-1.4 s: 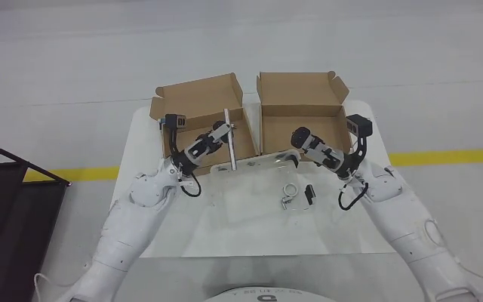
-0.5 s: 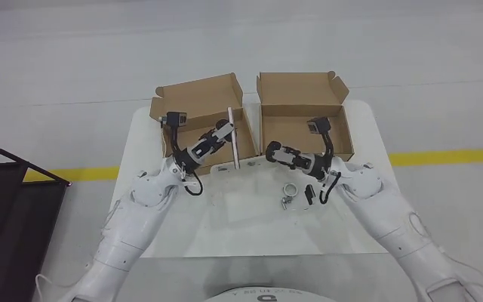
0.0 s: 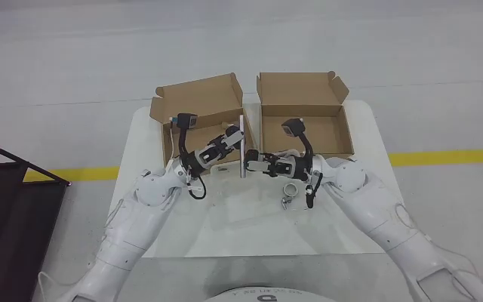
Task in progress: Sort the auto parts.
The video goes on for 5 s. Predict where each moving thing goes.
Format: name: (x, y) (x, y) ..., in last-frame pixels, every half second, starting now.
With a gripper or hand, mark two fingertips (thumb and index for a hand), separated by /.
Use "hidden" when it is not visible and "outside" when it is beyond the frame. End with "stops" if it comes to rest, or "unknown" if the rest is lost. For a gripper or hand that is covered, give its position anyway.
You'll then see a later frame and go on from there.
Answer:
long metal rod: (242, 146) (243, 146) (243, 146) (244, 146) (246, 145) (248, 144) (260, 140) (288, 135) (317, 129) (337, 125) (330, 128)
robot's left gripper: (243, 132)/(243, 132) (244, 133)/(243, 133) (245, 133)/(244, 133) (244, 131)/(244, 131) (246, 131)/(245, 133) (234, 126)/(228, 133) (215, 122)/(210, 128) stops
robot's right gripper: (251, 166)/(245, 157) (243, 165)/(238, 158) (239, 164)/(235, 160) (236, 163)/(236, 163) (237, 157)/(237, 157) (239, 157)/(239, 157) (243, 155)/(243, 155) (273, 134)/(273, 134) (317, 121)/(316, 122) (326, 127)/(326, 127) (321, 128)/(321, 129)

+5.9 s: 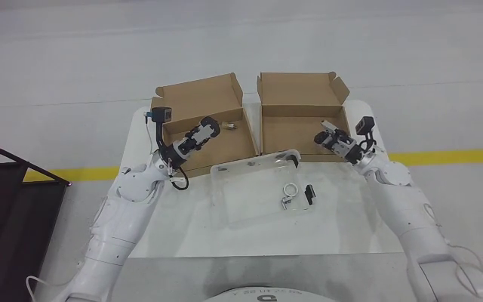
long metal rod: (325, 134) (321, 134) (307, 129) (300, 122) stops
robot's left gripper: (215, 122)/(210, 128) (215, 122)/(210, 128) (215, 122)/(210, 128) (215, 122)/(210, 128) (215, 122)/(210, 128) (215, 122)/(210, 128) (237, 137)/(245, 154) (260, 156)/(281, 186) (266, 157)/(288, 190) (275, 171)/(291, 205) (271, 177)/(286, 214)
robot's right gripper: (325, 119)/(317, 134) (325, 116)/(313, 136) (317, 122)/(306, 137) (326, 143)/(308, 133) (326, 143)/(308, 133) (318, 176)/(321, 144) (318, 176)/(321, 144) (331, 168)/(334, 132) (359, 160)/(363, 125) stops

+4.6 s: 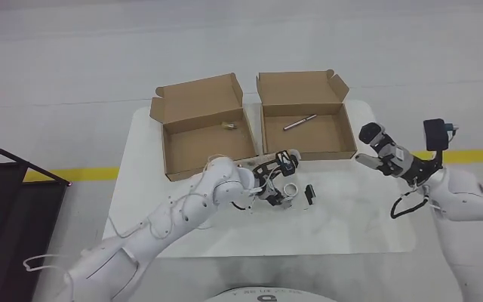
small metal bracket: (286, 202) (287, 203) (289, 202) (286, 196) (281, 190) (280, 190) (280, 190) (282, 188) (279, 181) (270, 166) (264, 154)
robot's left gripper: (275, 173)/(291, 207) (272, 178)/(286, 215) (283, 176)/(294, 211) (284, 183)/(288, 194) (282, 180)/(286, 192) (277, 184)/(281, 197) (277, 185)/(280, 197) (278, 189)/(278, 189) (277, 178)/(277, 179) (266, 166)/(266, 166) (260, 157)/(260, 157)

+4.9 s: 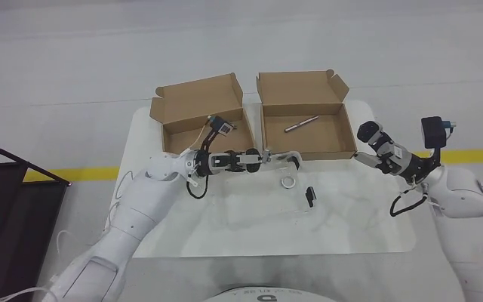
small metal bracket: (266, 156) (254, 143) (200, 128) (239, 134) (239, 140) (246, 140) (255, 147) (265, 155) (269, 158) stops
robot's left gripper: (260, 158)/(260, 158) (247, 147)/(247, 147) (198, 136)/(197, 136) (236, 137)/(236, 137) (235, 141)/(235, 142) (239, 142)/(239, 142) (263, 156)/(263, 157) (266, 158)/(266, 158) (266, 158)/(266, 158) (266, 158)/(266, 158) (258, 149)/(270, 170)
robot's right gripper: (357, 159)/(362, 125) (357, 159)/(362, 125) (357, 159)/(362, 125) (357, 159)/(362, 125) (351, 164)/(351, 129) (326, 168)/(320, 132) (290, 180)/(292, 144) (276, 178)/(277, 148) (270, 169)/(270, 153) (269, 164)/(269, 159) (272, 161)/(272, 156)

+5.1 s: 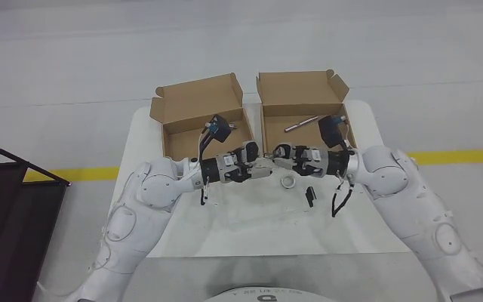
small metal bracket: (269, 156) (298, 141) (321, 129) (319, 134) (317, 143) (315, 151) hidden hidden (315, 151) stops
robot's left gripper: (255, 148)/(270, 173) (252, 146)/(269, 176) (252, 146)/(269, 176) (252, 146)/(269, 176) (252, 146)/(269, 176) (248, 140)/(266, 170) (216, 128)/(238, 152) stops
robot's right gripper: (273, 160)/(273, 155) (340, 112)/(342, 111) (319, 127)/(322, 127) (313, 128)/(329, 127) (339, 135)/(330, 112) (317, 144)/(328, 123) (291, 188)/(303, 154) (277, 188)/(286, 174) (277, 186)/(288, 175) (270, 189)/(280, 179) (262, 188)/(269, 178)

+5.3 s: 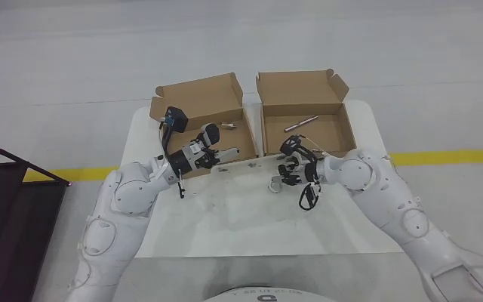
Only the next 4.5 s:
metal ring: (275, 186) (275, 186) (275, 185) (272, 184) (271, 184) (270, 184) (264, 178) (263, 173) (264, 168) (256, 179)
robot's right gripper: (270, 181)/(279, 172) (276, 184)/(285, 175) (274, 183)/(282, 175) (270, 182)/(278, 175) (269, 184)/(277, 175) (267, 183)/(275, 174) (264, 176)/(265, 175) (258, 170)/(258, 169) (261, 161)/(261, 161) (253, 172)/(253, 172)

